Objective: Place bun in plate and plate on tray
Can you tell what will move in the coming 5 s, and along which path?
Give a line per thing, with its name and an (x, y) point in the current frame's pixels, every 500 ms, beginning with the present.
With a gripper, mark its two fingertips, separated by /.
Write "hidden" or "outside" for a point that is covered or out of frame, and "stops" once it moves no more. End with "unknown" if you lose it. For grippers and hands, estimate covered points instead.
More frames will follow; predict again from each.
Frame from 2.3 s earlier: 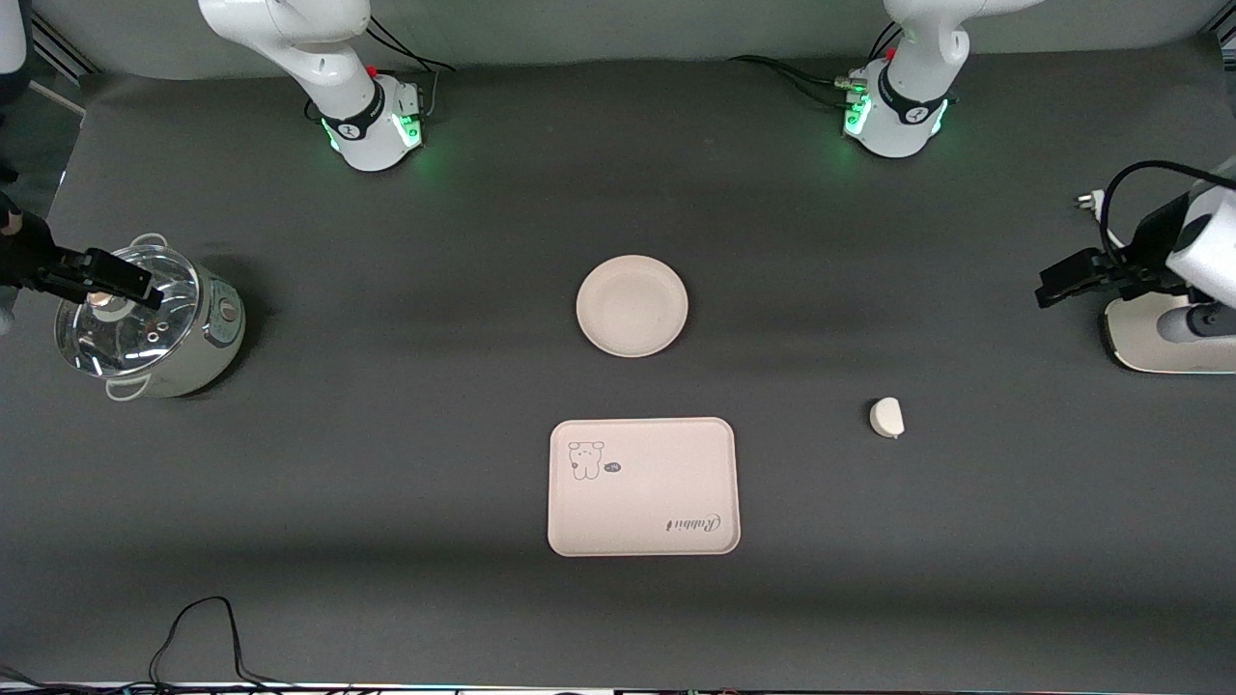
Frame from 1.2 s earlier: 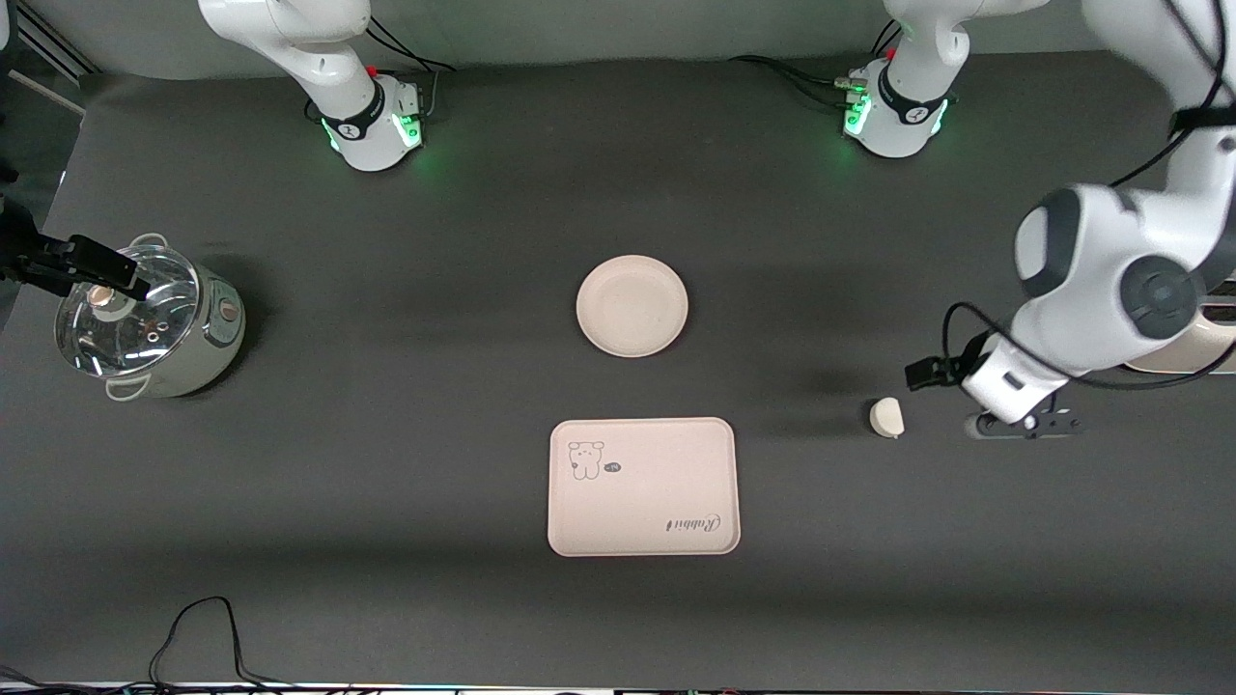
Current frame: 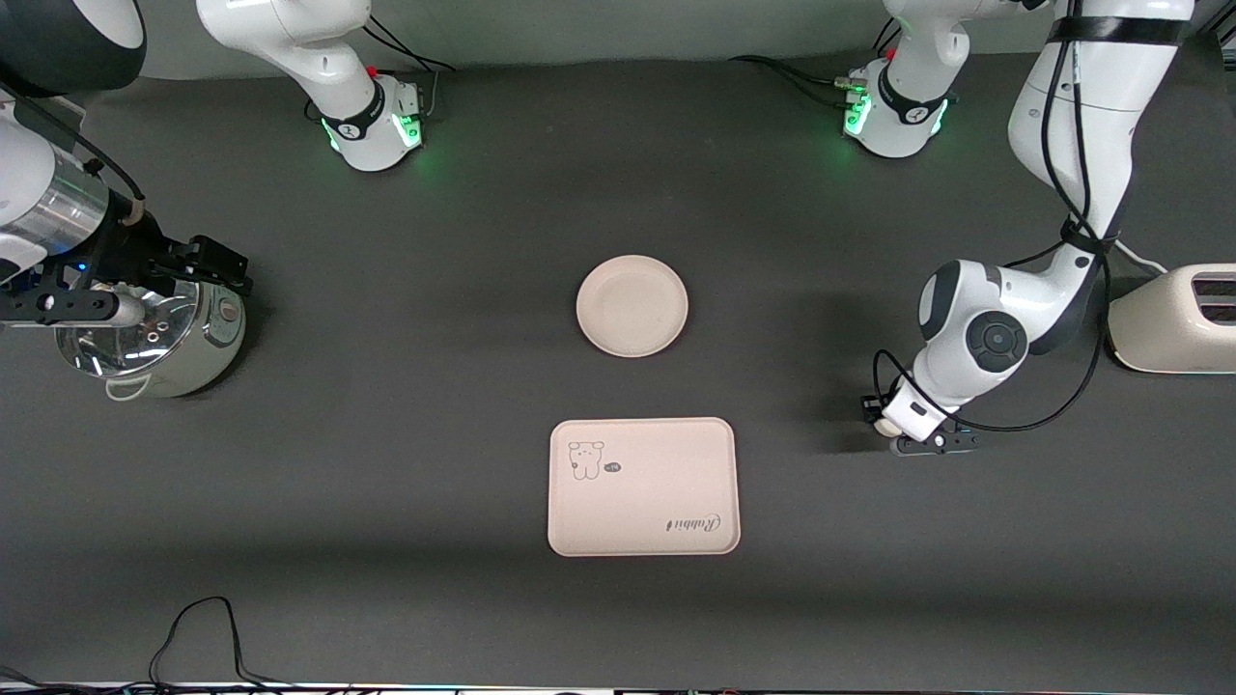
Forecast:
white bun: (886, 417) hidden hidden hidden hidden hidden hidden (635, 317) stops
robot's left gripper: (870, 418)/(895, 416) (755, 369)/(760, 368) (646, 293)/(651, 292) (632, 301)/(647, 297) (610, 315)/(657, 301) (609, 315)/(656, 302) (623, 326)/(671, 314) (768, 367)/(828, 359) (995, 318)/(1068, 309) (1021, 285)/(1096, 278) (1009, 280)/(1083, 275)
robot's right gripper: (176, 291)/(248, 290) (226, 283)/(296, 285) (230, 282)/(300, 285) (230, 283)/(300, 285) (229, 283)/(299, 286) (228, 283)/(298, 286) (228, 284)/(298, 288) (316, 296)/(385, 301) (501, 300)/(564, 302) (533, 321)/(591, 321) (549, 311)/(599, 310)

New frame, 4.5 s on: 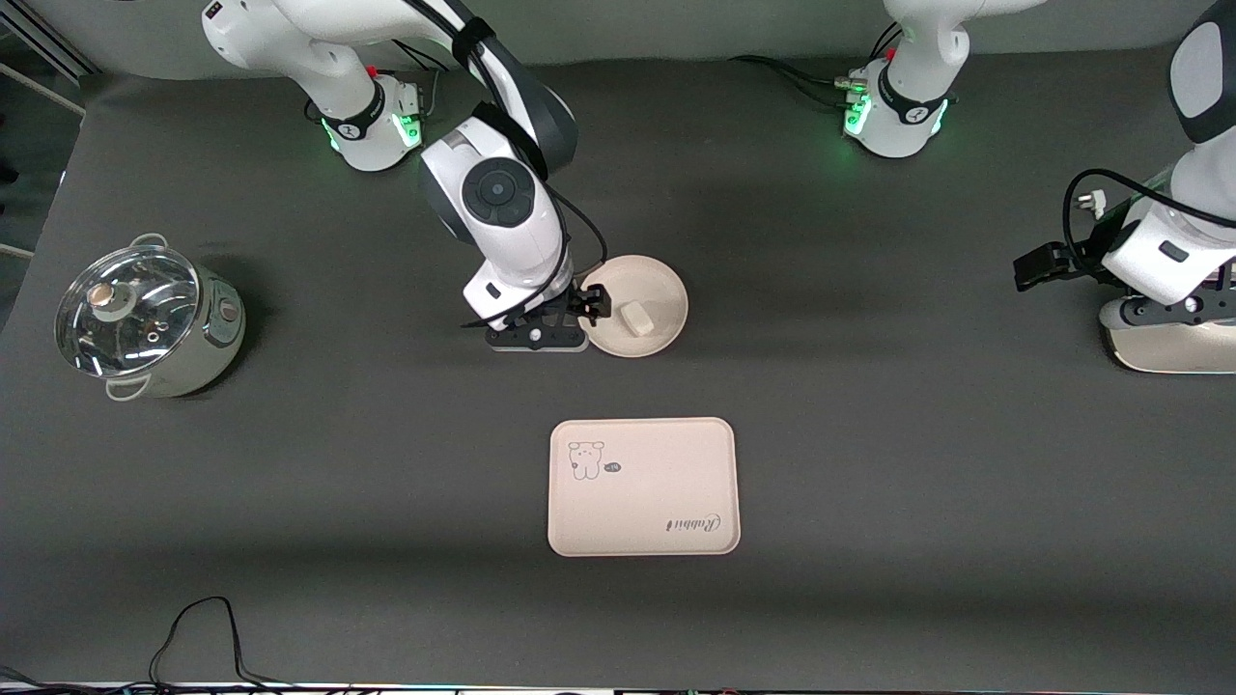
white bun: (635, 317) (635, 317) (635, 317) (635, 317) (635, 323) (635, 347) (655, 338) (643, 391) (627, 460) (637, 508) (654, 517)
round beige plate: (631, 305) (631, 305) (631, 305) (631, 305) (632, 308) (636, 320) (644, 317) (630, 368) (616, 434) (628, 483) (646, 493)
robot's left gripper: (1021, 285)/(1096, 278) (1009, 280)/(1083, 275) (993, 278)/(1067, 275) (991, 278)/(1065, 275) stops
robot's right gripper: (533, 321)/(591, 321) (549, 311)/(599, 310) (542, 316)/(589, 316) (546, 317)/(593, 317) (565, 319)/(585, 319) (579, 321)/(582, 321) (586, 317)/(589, 316) (563, 333)/(565, 333) (550, 435)/(552, 435) (566, 496)/(569, 496) (585, 489)/(587, 489)

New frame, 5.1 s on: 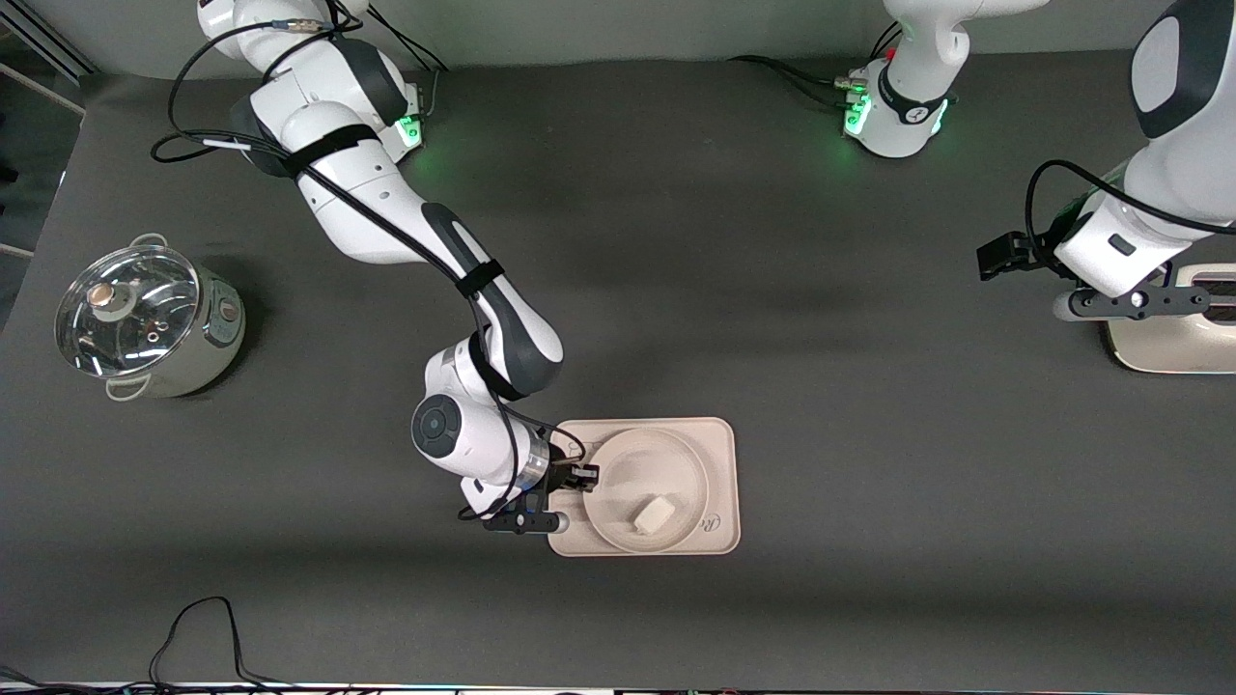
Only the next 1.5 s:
robot's left gripper: (985, 273)/(1057, 271) (988, 273)/(1061, 270) (1013, 273)/(1092, 269) (1016, 274)/(1095, 270)
robot's right gripper: (586, 487)/(588, 487) (581, 484)/(598, 484) (523, 470)/(575, 471) (325, 409)/(393, 407)

